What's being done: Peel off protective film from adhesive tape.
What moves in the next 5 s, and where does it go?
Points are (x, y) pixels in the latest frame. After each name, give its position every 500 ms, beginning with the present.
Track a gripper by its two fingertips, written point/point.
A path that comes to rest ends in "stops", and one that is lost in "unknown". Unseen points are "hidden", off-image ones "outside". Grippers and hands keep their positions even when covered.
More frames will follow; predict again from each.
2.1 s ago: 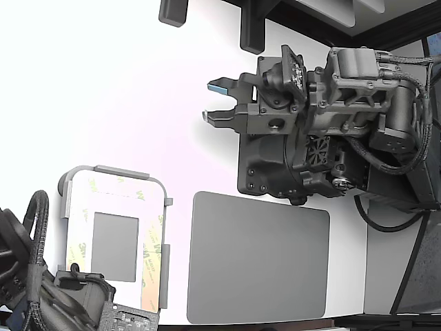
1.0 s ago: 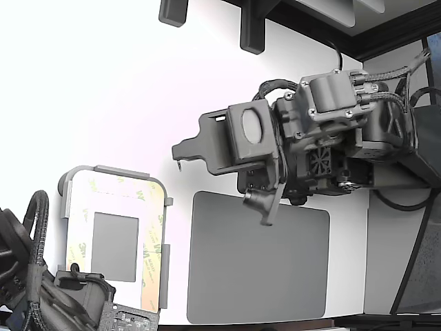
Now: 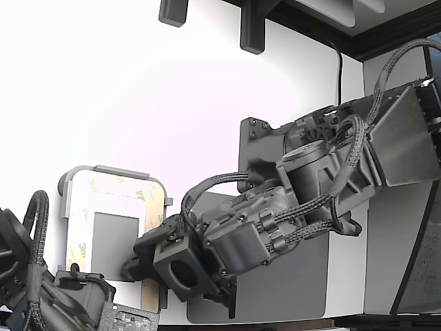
right gripper: (123, 271)/(129, 272) (124, 285)/(130, 285) (122, 290)/(128, 290) (122, 294)/(128, 294) (121, 297)/(127, 297) stops

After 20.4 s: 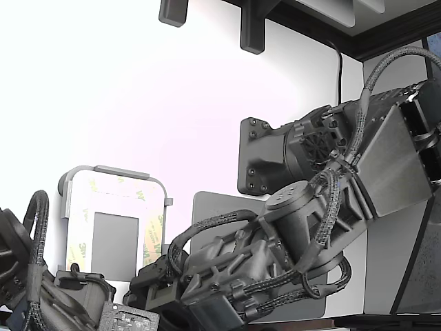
right gripper: (123, 301)/(129, 301) (126, 302)/(130, 302) (128, 303)/(132, 303) (130, 304)/(133, 304) (131, 304)/(134, 304) (132, 302)/(134, 303) (132, 302)/(134, 302) (131, 300)/(133, 301) (129, 297)/(131, 298) (127, 293)/(130, 294) (127, 285)/(132, 286)

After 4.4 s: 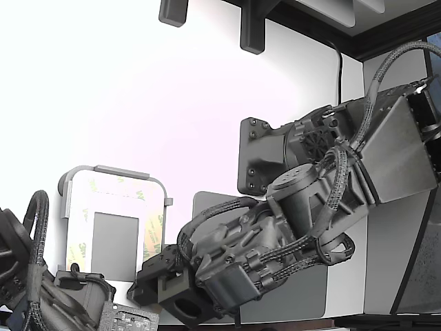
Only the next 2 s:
right gripper: (127, 294)/(130, 295) (127, 286)/(131, 287) (141, 249)/(145, 256) (177, 169)/(177, 190) (213, 89)/(209, 124)

